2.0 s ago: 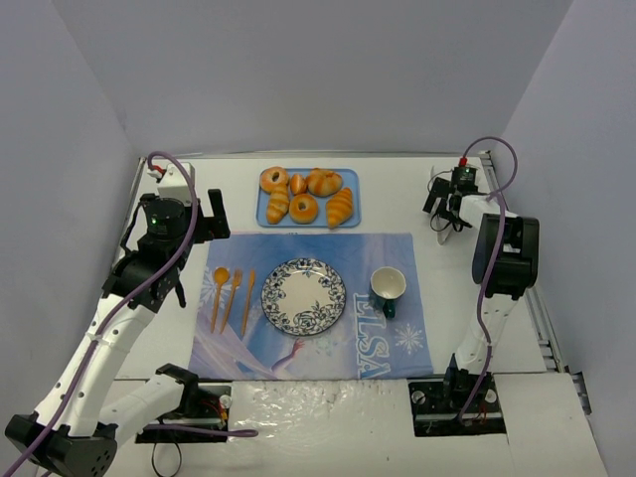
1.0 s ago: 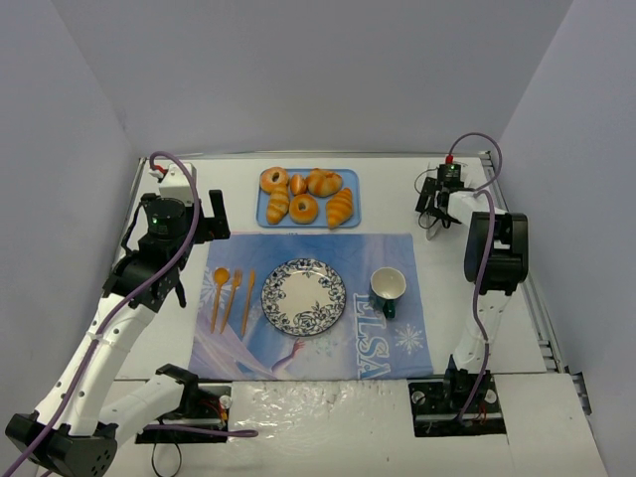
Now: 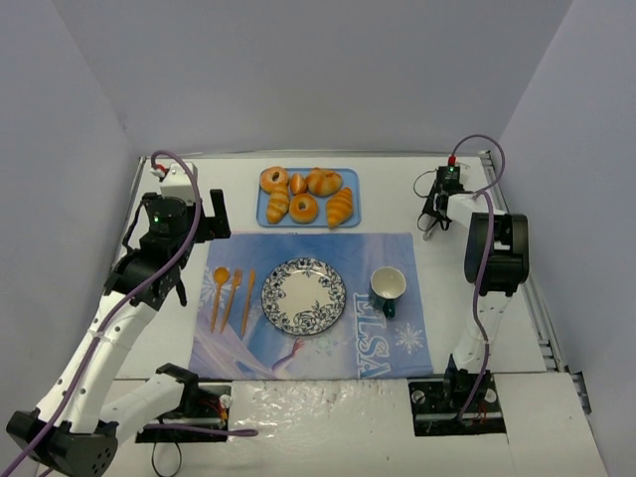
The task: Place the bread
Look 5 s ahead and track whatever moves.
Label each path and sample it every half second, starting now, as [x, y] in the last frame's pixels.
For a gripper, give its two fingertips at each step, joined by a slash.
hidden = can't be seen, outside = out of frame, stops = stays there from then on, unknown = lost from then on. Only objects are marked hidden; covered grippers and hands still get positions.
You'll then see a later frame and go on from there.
large striped croissant: [339, 208] [339, 208] [339, 208] [339, 208] [339, 208] [339, 208] [339, 208] [339, 207] [339, 206] [337, 199] [307, 212]
metal tongs: [443, 201] [441, 197] [441, 187] [397, 196] [361, 206] [358, 214] [355, 223] [353, 225] [351, 226] [351, 221] [337, 244]
right gripper: [425, 211]/[446, 219] [423, 211]/[445, 218] [421, 201]/[444, 207] [384, 207]/[407, 208] [354, 215]/[376, 211] [349, 224]/[372, 219] [344, 232]/[367, 227] [342, 236]/[365, 230] [341, 238]/[363, 232] [344, 234]/[365, 228] [335, 257]/[352, 244]

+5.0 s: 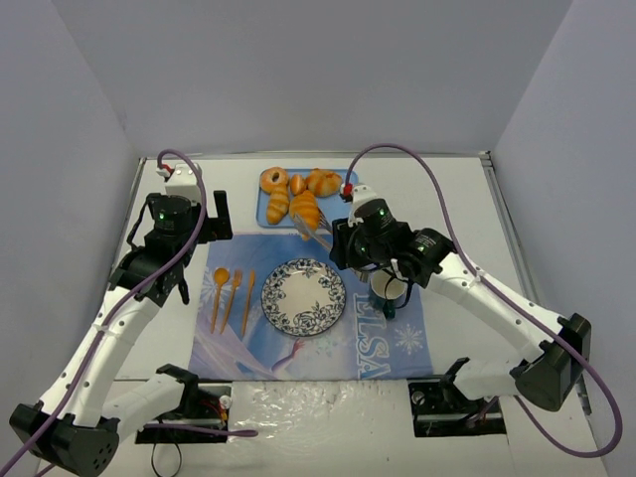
large striped croissant: [305, 213] [295, 272] [294, 278] [295, 279] [294, 284] [293, 286] stops
metal tongs: [336, 245] [326, 296] [322, 305] [321, 307] [320, 310] [318, 310] [320, 296] [356, 254] [418, 200] [443, 198] [442, 211]
right gripper: [334, 258]/[351, 245] [327, 306]/[336, 292] [321, 313]/[331, 300] [320, 315]/[331, 301] [319, 319]/[330, 302] [317, 320]/[329, 302] [318, 309]/[330, 288] [349, 267]/[367, 254] [401, 213]/[426, 215] [424, 207]/[451, 217] [422, 218]/[456, 230]

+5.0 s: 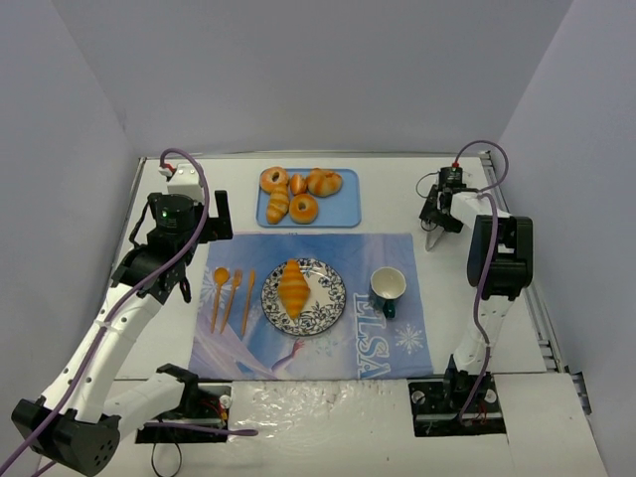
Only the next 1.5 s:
right gripper: [422, 218]/[456, 230] [420, 218]/[461, 232] [425, 196]/[466, 210] [402, 199]/[444, 214]

